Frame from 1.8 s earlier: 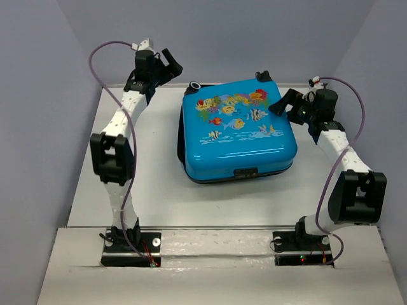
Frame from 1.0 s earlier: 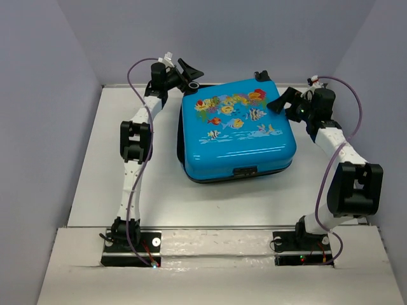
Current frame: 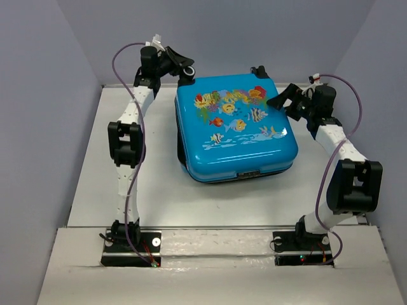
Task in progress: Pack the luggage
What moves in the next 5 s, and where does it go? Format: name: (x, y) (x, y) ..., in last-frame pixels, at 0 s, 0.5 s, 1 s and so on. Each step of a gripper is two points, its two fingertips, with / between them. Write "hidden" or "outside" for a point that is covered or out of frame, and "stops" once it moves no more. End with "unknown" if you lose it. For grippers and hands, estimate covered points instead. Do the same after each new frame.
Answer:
blue fish-print suitcase: (235, 128) (232, 122) (233, 125) (233, 127) (233, 128) (233, 127) (230, 123) (214, 124) (209, 125) stops
robot's left gripper: (193, 62)/(194, 61) (192, 43)/(193, 42) (190, 56)/(191, 54) (159, 67)/(172, 56) (181, 123)/(196, 117) (185, 120)/(202, 113) (185, 94)/(204, 87) (182, 100)/(198, 92) (154, 99)/(174, 93) (205, 166)/(208, 167) (221, 188)/(225, 190)
robot's right gripper: (267, 101)/(280, 109) (268, 98)/(279, 106) (270, 104)/(282, 113) (271, 115)/(284, 124) (272, 127)/(284, 135) (272, 127)/(283, 135) (272, 123)/(281, 133) (246, 134)/(254, 140) (248, 141)/(255, 143) (256, 161)/(261, 162) (249, 161)/(253, 161)

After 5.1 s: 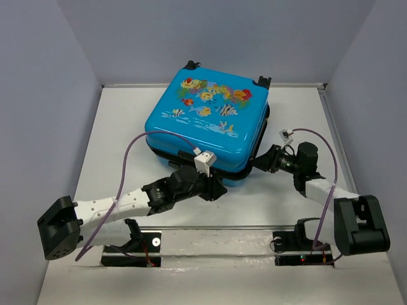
blue fish-print suitcase: (209, 125) (209, 125) (209, 125) (210, 122) (214, 119) (214, 118) (212, 120) (215, 121) (240, 130) (242, 137) (241, 137)
robot's left gripper: (223, 187)/(227, 189) (225, 188)/(229, 190) (227, 185)/(231, 187) (229, 179)/(234, 180) (237, 174)/(242, 176) (204, 159)/(224, 165) (136, 119)/(153, 110) (157, 115)/(172, 108) (179, 128)/(194, 124) (176, 138)/(192, 135) (173, 133)/(191, 131)
robot's right gripper: (248, 161)/(251, 162) (248, 162)/(251, 162) (251, 162)/(252, 162) (255, 165)/(255, 165) (243, 180)/(243, 180) (233, 181)/(233, 181) (232, 181)/(232, 181) (225, 181)/(225, 181) (193, 174)/(193, 174) (175, 192)/(191, 179) (295, 110)/(315, 122)

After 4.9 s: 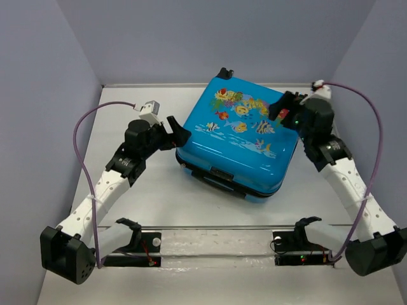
blue fish-print suitcase: (241, 137) (241, 137) (234, 127) (222, 128) (220, 128) (220, 128) (210, 122) (204, 119) stops
robot's left gripper: (172, 135)/(190, 133) (180, 135)/(197, 133) (197, 154)/(216, 154) (227, 165)/(246, 172) (212, 143)/(231, 147) (232, 189)/(249, 199) (221, 179)/(239, 184) (201, 160)/(219, 160) (180, 143)/(196, 140) (207, 162)/(223, 163) (214, 161)/(230, 163)
robot's right gripper: (267, 106)/(287, 113) (287, 113)/(302, 123) (254, 79)/(268, 84) (202, 73)/(210, 76) (244, 85)/(245, 84) (262, 154)/(278, 154) (237, 156)/(248, 157) (234, 152)/(244, 149) (241, 169)/(249, 167) (237, 169)/(243, 168) (239, 168)/(239, 168)

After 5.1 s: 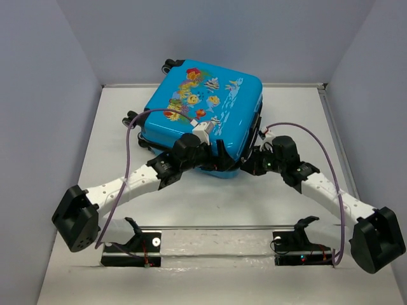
robot's left gripper: (217, 159)/(234, 161) (210, 133)/(229, 135) (132, 131)/(147, 120) (137, 125)/(147, 111) (140, 117)/(145, 106) (139, 111)/(143, 101) (141, 104)/(145, 93) (144, 111)/(148, 101) (145, 116)/(148, 106) (144, 114)/(148, 104) (138, 116)/(147, 101)
robot's right gripper: (240, 167)/(240, 167) (241, 172)/(241, 172) (242, 174)/(242, 174) (241, 176)/(244, 175) (240, 177)/(246, 175) (257, 166)/(259, 166) (260, 159)/(260, 159) (249, 157)/(249, 157) (250, 161)/(251, 162) (249, 166)/(255, 166) (250, 159)/(256, 157)

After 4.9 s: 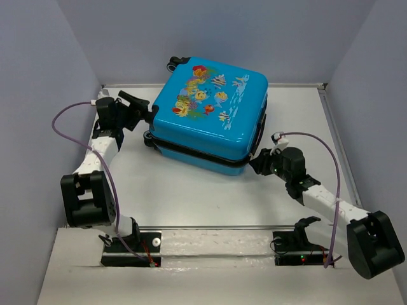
robot's left gripper: (140, 116)/(148, 101) (133, 111)/(148, 101) (136, 119)/(150, 106) (139, 115)/(149, 101) (141, 112)/(147, 101) (144, 105)/(149, 94) (147, 119)/(153, 107) (148, 111)/(153, 101) (148, 109)/(152, 98) (146, 111)/(153, 97) (133, 109)/(144, 94)
robot's right gripper: (249, 160)/(255, 159) (249, 157)/(255, 154) (249, 159)/(254, 154) (250, 163)/(255, 158) (263, 154)/(263, 154) (253, 157)/(253, 157) (245, 157)/(245, 157) (241, 156)/(242, 157) (247, 162)/(252, 161) (242, 164)/(246, 162) (240, 158)/(245, 155)

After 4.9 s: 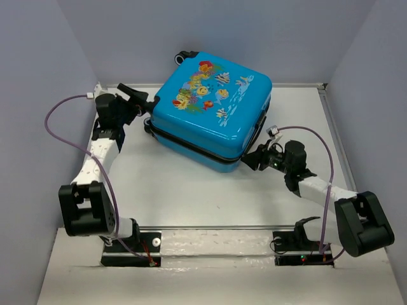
robot's left gripper: (136, 108)/(146, 94) (172, 152)/(179, 149) (197, 170)/(204, 170) (204, 164)/(211, 163) (212, 158)/(220, 158) (219, 156)/(226, 157) (175, 139)/(194, 136) (144, 122)/(154, 109) (139, 109)/(146, 94) (141, 106)/(146, 92) (143, 104)/(145, 95)
robot's right gripper: (240, 158)/(245, 155) (239, 158)/(242, 156) (239, 158)/(243, 156) (239, 156)/(241, 155) (235, 162)/(235, 162) (224, 165)/(224, 165) (219, 164)/(219, 164) stops

